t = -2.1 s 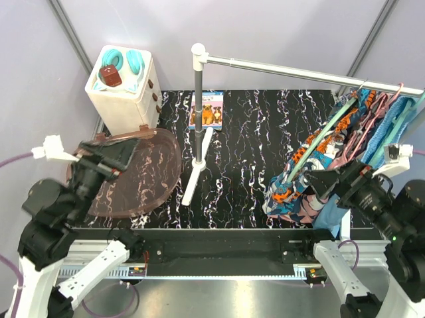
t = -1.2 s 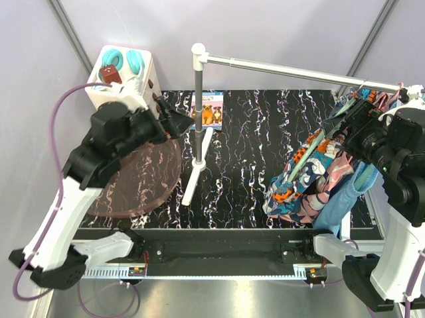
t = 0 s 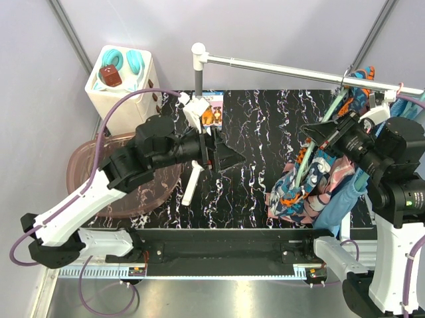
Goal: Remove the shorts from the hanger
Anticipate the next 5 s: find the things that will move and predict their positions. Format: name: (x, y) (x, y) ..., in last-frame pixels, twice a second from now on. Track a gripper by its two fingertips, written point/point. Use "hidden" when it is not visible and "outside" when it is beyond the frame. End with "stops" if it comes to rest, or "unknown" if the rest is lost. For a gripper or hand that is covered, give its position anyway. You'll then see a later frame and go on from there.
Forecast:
blue and orange patterned shorts: (312, 158) (304, 147) (289, 154) (281, 167) (285, 170) (281, 181) (273, 183) (261, 179) (261, 174) (242, 175) (220, 189)
mint green hanger: (318, 132) (310, 134) (299, 154) (292, 160) (297, 144) (303, 143) (301, 144) (294, 171) (296, 181) (294, 170) (294, 168)
pink shark-print shorts: (325, 172) (326, 172) (328, 171) (327, 171) (326, 173) (327, 175) (324, 175) (322, 173) (319, 173) (317, 175) (315, 176)
robot's left gripper: (233, 150)/(246, 157) (240, 171)/(252, 182) (260, 193)/(275, 211) (255, 184)/(272, 205) (264, 185)/(280, 210) (260, 195)/(267, 206) (251, 202)/(251, 202) (229, 175)/(229, 175) (236, 156)/(236, 156) (196, 144)/(196, 144) (229, 156)/(229, 156)
robot's right gripper: (303, 125)/(303, 126) (291, 121)/(291, 122) (282, 157)/(282, 157) (275, 154)/(275, 154) (286, 133)/(286, 134) (293, 127)/(293, 129) (297, 124)/(297, 125) (279, 149)/(279, 150) (280, 170)/(280, 171) (275, 146)/(275, 147) (278, 153)/(278, 154)

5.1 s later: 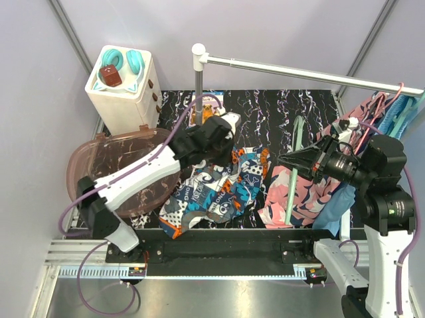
blue and orange patterned shorts: (216, 191) (216, 191) (216, 191) (216, 191) (217, 191) (205, 182) (165, 147) (144, 147) (140, 176) (136, 176) (131, 176)
mint green hanger: (294, 168) (294, 171) (293, 174) (292, 173) (291, 171) (291, 172) (291, 170) (290, 161) (288, 151) (289, 156) (291, 161)
robot's left gripper: (231, 160)/(231, 160) (220, 183)/(239, 195) (215, 197)/(228, 217) (215, 198)/(224, 212) (220, 200)/(220, 200) (190, 167)/(190, 167) (135, 110)/(135, 110) (102, 135)/(102, 135) (89, 153)/(112, 136) (152, 152)/(160, 146) (148, 177)/(158, 165)
robot's right gripper: (279, 156)/(279, 157) (278, 159)/(278, 160) (277, 163)/(277, 164) (276, 160)/(276, 160) (275, 158)/(275, 159) (274, 161)/(275, 162) (274, 161)/(274, 162) (273, 151)/(273, 152) (271, 142)/(272, 143) (273, 150)/(273, 151) (275, 153)/(275, 154)

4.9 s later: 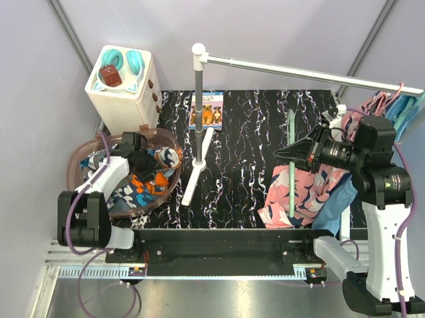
mint green hanger: (292, 161) (289, 159) (291, 158) (299, 154) (301, 151) (288, 144) (236, 119) (213, 91) (213, 103) (213, 104) (211, 110)
robot's left gripper: (154, 177)/(161, 169) (167, 158)/(180, 148) (258, 181)/(279, 195) (280, 175)/(304, 191) (293, 182)/(297, 185) (270, 182)/(271, 183) (213, 163)/(214, 163) (198, 130)/(199, 130) (199, 140)/(203, 141) (188, 134)/(208, 140) (202, 112)/(222, 122)
robot's right gripper: (275, 153)/(275, 154) (273, 152)/(273, 153) (273, 149)/(273, 150) (282, 149)/(282, 150) (285, 152)/(285, 153) (284, 150)/(289, 162) (288, 146)/(297, 158) (288, 132)/(296, 146) (290, 131)/(302, 144) (331, 96)/(355, 110) (348, 93)/(376, 110)

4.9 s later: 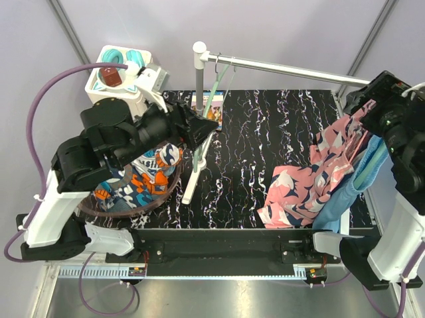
mint green hanger: (211, 109) (214, 113) (215, 114) (216, 115) (218, 117) (222, 116) (223, 115) (226, 115) (228, 114) stops
pink shark-print shorts: (315, 176) (315, 176) (315, 175) (315, 174) (312, 172) (298, 172) (283, 171) (272, 185) (270, 188) (268, 191) (261, 189)
pink wire hanger: (369, 126) (369, 126) (367, 127) (365, 128) (358, 128) (335, 126) (316, 134) (306, 150) (305, 145) (303, 141) (301, 139)
robot's left gripper: (199, 112)/(219, 121) (217, 117)/(236, 129) (230, 121)/(247, 136) (237, 113)/(253, 127) (253, 124)/(265, 139) (269, 144)/(281, 163) (280, 166)/(296, 191) (281, 180)/(299, 206) (264, 186)/(281, 211) (268, 186)/(268, 186) (244, 189)/(244, 189)
robot's right gripper: (349, 92)/(377, 109) (339, 108)/(362, 123) (357, 109)/(381, 126) (350, 121)/(365, 130) (348, 132)/(348, 132) (333, 123)/(333, 123) (304, 148)/(304, 148) (300, 150)/(300, 150) (308, 140)/(308, 140) (308, 130)/(308, 130) (307, 129)/(307, 129)

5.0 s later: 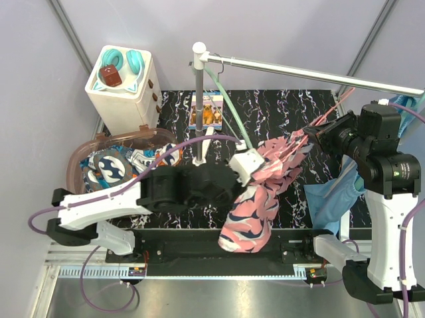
pink shark-print shorts: (262, 189) (250, 188) (244, 197) (240, 194) (199, 182) (141, 143) (135, 133) (141, 166) (126, 149) (109, 136) (115, 158)
pink wire hanger: (301, 139) (294, 142) (284, 171) (293, 172) (288, 158) (287, 156) (286, 155) (286, 155) (285, 154) stops
robot's left gripper: (247, 189)/(247, 189) (220, 198)/(220, 198) (234, 192)/(234, 192) (212, 191)/(212, 191) (165, 144)/(165, 144) (105, 69)/(105, 69) (78, 39)/(78, 39) (99, 103)/(99, 103) (56, 73)/(56, 73) (34, 47)/(34, 47) (122, 117)/(122, 117)
robot's right gripper: (306, 129)/(306, 129) (301, 131)/(301, 131) (286, 164)/(286, 164) (294, 164)/(294, 164) (290, 153)/(290, 153) (289, 150)/(289, 150) (286, 151)/(286, 151) (286, 151)/(286, 151) (286, 150)/(286, 150) (285, 148)/(285, 148) (284, 147)/(284, 147)

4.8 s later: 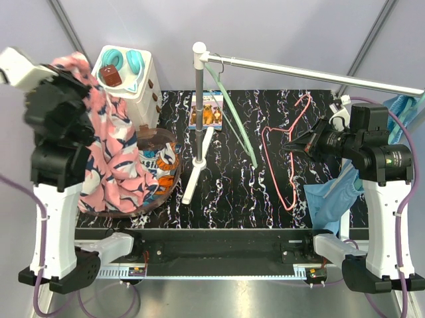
mint green hanger: (231, 113) (230, 114) (229, 114) (229, 114) (228, 114) (227, 113) (226, 115) (222, 115) (215, 114) (210, 113) (206, 112)
pink shark-print shorts: (110, 148) (121, 167) (127, 174) (130, 175) stops
pink wire hanger: (283, 150) (284, 153) (287, 155) (290, 163) (285, 145) (277, 124) (260, 119) (239, 119) (231, 117) (228, 115) (225, 113)
robot's left gripper: (68, 67)/(68, 67) (142, 147)/(142, 147) (140, 173)/(147, 159) (137, 161)/(147, 146) (182, 142)/(195, 137) (193, 117)/(209, 117) (194, 117)/(209, 118) (182, 121)/(197, 124) (177, 128)/(191, 131) (180, 134)/(193, 135) (188, 127)/(202, 128)
robot's right gripper: (284, 147)/(284, 147) (285, 147)/(285, 147) (286, 151)/(286, 151) (289, 160)/(289, 160) (286, 146)/(286, 146) (275, 122)/(275, 122) (266, 110)/(266, 110) (235, 111)/(235, 111) (221, 113)/(234, 115) (259, 130)/(282, 136) (376, 125)/(383, 140)

